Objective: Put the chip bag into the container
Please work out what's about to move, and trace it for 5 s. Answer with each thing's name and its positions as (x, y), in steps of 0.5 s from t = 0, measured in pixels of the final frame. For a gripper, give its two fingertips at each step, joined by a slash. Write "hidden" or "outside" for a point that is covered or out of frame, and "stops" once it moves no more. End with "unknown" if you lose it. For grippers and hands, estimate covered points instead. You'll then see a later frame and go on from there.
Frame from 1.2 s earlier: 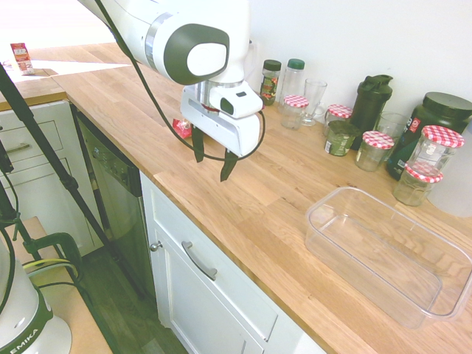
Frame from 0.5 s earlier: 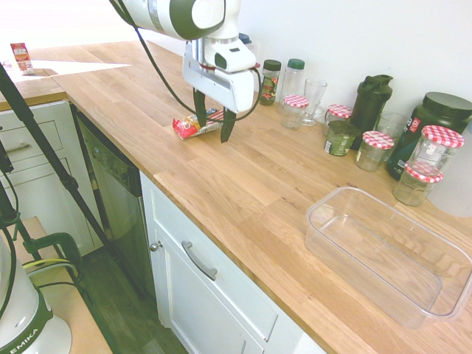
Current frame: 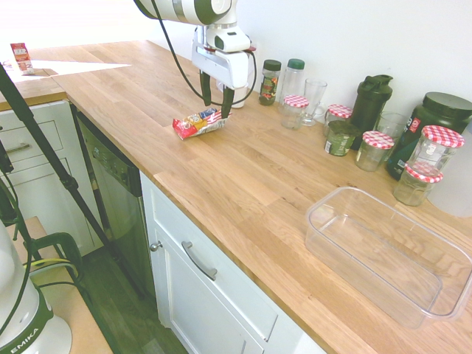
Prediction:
red chip bag: (201, 124) (201, 124) (201, 124) (201, 124) (202, 124) (202, 124) (202, 124) (207, 120) (207, 112) (207, 102) (245, 120)
gripper: (225, 115)/(210, 103) (227, 112)/(213, 101) (230, 116)/(217, 105) (234, 120)/(221, 109) (233, 121)/(223, 112) (233, 120)/(228, 116) (231, 120)/(231, 120) (233, 104)/(233, 104) (227, 86)/(227, 86) (225, 72)/(225, 72) (264, 82)/(264, 82)

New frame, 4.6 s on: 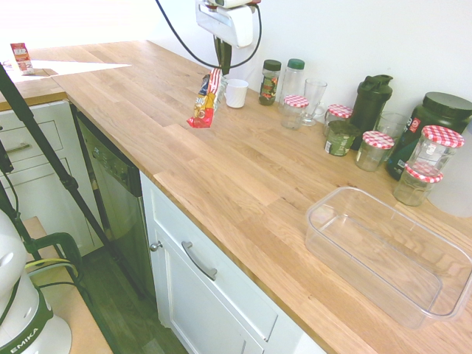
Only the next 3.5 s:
red chip bag: (207, 100) (254, 125) (302, 150) (348, 178) (361, 198) (373, 216) (364, 222) (359, 228)
gripper: (230, 71)/(230, 71) (276, 87)/(276, 87) (339, 116)/(339, 116) (384, 142)/(384, 142) (417, 161)/(417, 161) (412, 185)/(412, 185) (403, 193)/(403, 193) (400, 206)/(400, 206)

